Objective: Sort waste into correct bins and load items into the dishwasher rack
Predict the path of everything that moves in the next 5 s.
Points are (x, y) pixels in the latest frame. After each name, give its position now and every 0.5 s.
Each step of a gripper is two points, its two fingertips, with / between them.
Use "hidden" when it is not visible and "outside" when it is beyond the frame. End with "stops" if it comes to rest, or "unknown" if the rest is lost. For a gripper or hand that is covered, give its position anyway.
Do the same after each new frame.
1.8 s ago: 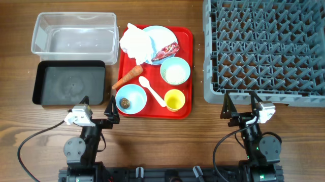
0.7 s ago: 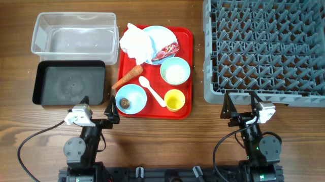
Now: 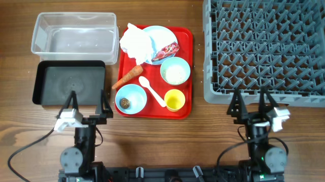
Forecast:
crumpled white napkin: (137, 43) (137, 43) (137, 43) (137, 43) (137, 43) (137, 45) (138, 47) (135, 44) hidden (103, 39) (103, 37)
robot's left gripper: (74, 91)/(101, 90) (62, 78)/(96, 82) (80, 42)/(109, 41) (115, 35)/(139, 33) (128, 24)/(153, 24) (135, 45)/(155, 45) (137, 48)/(148, 49) (140, 40)/(141, 41) (99, 4)/(99, 4) (78, 30)/(98, 22) (87, 27)/(107, 19)
robot's right gripper: (237, 89)/(262, 86) (262, 94)/(296, 85) (221, 40)/(252, 23) (206, 45)/(230, 33) (205, 51)/(228, 41) (206, 52)/(226, 44) stops

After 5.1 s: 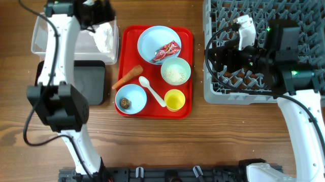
red wrapper: (167, 51) (167, 51) (167, 51) (164, 51) (162, 50) (156, 48) (134, 40) (112, 32) (94, 28) (92, 39) (88, 40)
robot's left gripper: (97, 19)/(118, 13) (153, 34)/(173, 44) (154, 41)/(171, 50) (154, 40)/(158, 43) (146, 35)/(164, 45) (151, 40)/(168, 50) (156, 43)/(168, 50) (161, 43)/(161, 43) (86, 22)/(88, 21) (80, 31)/(103, 26) (121, 63)/(141, 64)

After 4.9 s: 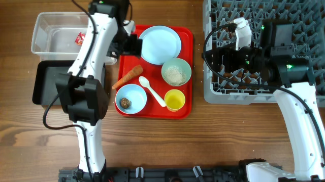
carrot: (128, 77) (128, 77) (130, 77) (113, 67) (84, 72) (62, 88) (62, 90) (62, 92) (62, 92) hidden hidden
light blue bowl: (131, 99) (131, 99) (134, 100) (137, 100) (137, 100) (137, 100) (137, 100) (137, 100) (137, 99) (115, 86) (94, 74)
brown food scrap: (124, 104) (124, 104) (128, 104) (130, 104) (130, 104) (130, 104) (130, 104) (130, 104) (133, 104) (112, 90) (100, 82)
white spoon: (152, 91) (152, 91) (149, 89) (148, 87) (148, 87) (148, 87) (148, 87) (148, 87) (149, 87) (152, 85) (153, 84)
robot's left gripper: (120, 57)/(140, 58) (124, 64)/(145, 70) (130, 74)/(137, 77) (132, 50)/(134, 51) (35, 72)/(37, 69) (59, 90)/(61, 87) (38, 68)/(53, 44) (137, 76)/(157, 81) (147, 93)/(155, 94) (149, 87)/(149, 87) (101, 65)/(101, 65)

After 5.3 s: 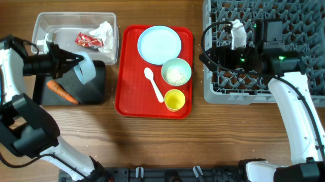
light blue bowl: (85, 68) (79, 62) (79, 55) (93, 51) (124, 57) (130, 69) (136, 82) stops
brown food scrap: hidden (73, 70) (81, 73) (93, 85) (93, 85) hidden hidden (93, 85) stops
pale green bowl: (176, 72) (176, 72) (176, 72) (176, 72) (176, 72) (176, 71) (176, 71) (165, 60) (128, 43) (59, 62) (36, 67)
white rice: (175, 76) (175, 76) (175, 76) (175, 76) (175, 76) (175, 76) (174, 75) (165, 63) (129, 47) (59, 64) (37, 71)
light blue plate: (159, 45) (159, 45) (159, 45) (159, 45) (159, 45) (159, 45) (159, 45) (151, 44) stops
robot's left gripper: (84, 58)/(84, 58) (74, 53)/(74, 53) (71, 45)/(71, 45) (67, 36)/(67, 36) (144, 62)/(144, 62) (146, 77)/(154, 76) (157, 58)/(167, 59) (166, 64)/(166, 64) (121, 47)/(121, 47) (40, 74)/(40, 74) (10, 70)/(10, 70)

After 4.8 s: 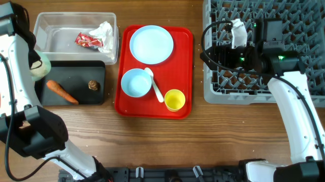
pale green bowl: (36, 65) (36, 72) (36, 64) (30, 57) (30, 58) (31, 59) (34, 60) (65, 61) (113, 57) (161, 51) (176, 48)
white rice: (36, 68) (41, 77) (67, 77) (73, 83) stops
robot's left gripper: (14, 71)/(14, 71) (15, 75)/(15, 75) (25, 62)/(25, 62) (21, 55)/(21, 55) (21, 56)/(21, 56) (25, 54)/(25, 54) (18, 62)/(18, 62) (56, 62)/(56, 62) (103, 35)/(103, 35) (141, 41)/(141, 41) (160, 44)/(160, 44)
robot's right gripper: (201, 56)/(222, 52) (204, 55)/(226, 51) (204, 55)/(226, 51) (204, 55)/(226, 51) (204, 55)/(226, 51) (204, 55)/(226, 51) (204, 54)/(226, 50) (204, 54)/(226, 50) (204, 54)/(226, 50) (197, 40)/(216, 36) (190, 46)/(191, 46)

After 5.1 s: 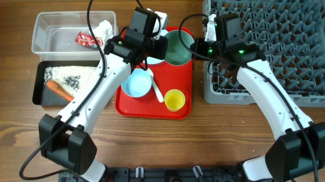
light blue bowl: (136, 83) (136, 83) (136, 83) (136, 83) (136, 83) (136, 83) (136, 83) (134, 82) (128, 79) (196, 40) (238, 47)
pale green bowl: (178, 48) (212, 28) (235, 18) (233, 20) (230, 25) (225, 31) (222, 33) (222, 33) (222, 33) hidden (222, 33)
robot's left gripper: (160, 42)/(164, 43) (114, 36)/(141, 38) (113, 36)/(140, 38) (113, 36)/(140, 38) (113, 36)/(140, 38) (113, 36)/(140, 38) (113, 37)/(140, 38) (52, 57)/(72, 39) (41, 61)/(60, 41) stops
robot's right gripper: (192, 47)/(192, 47) (224, 34)/(224, 34) outside (243, 7)/(243, 6) (221, 27)/(232, 7) (210, 20)/(227, 5) (169, 32)/(192, 24) (141, 62)/(157, 62) (144, 78)/(144, 78) (195, 40)/(195, 40) (253, 48)/(254, 48)

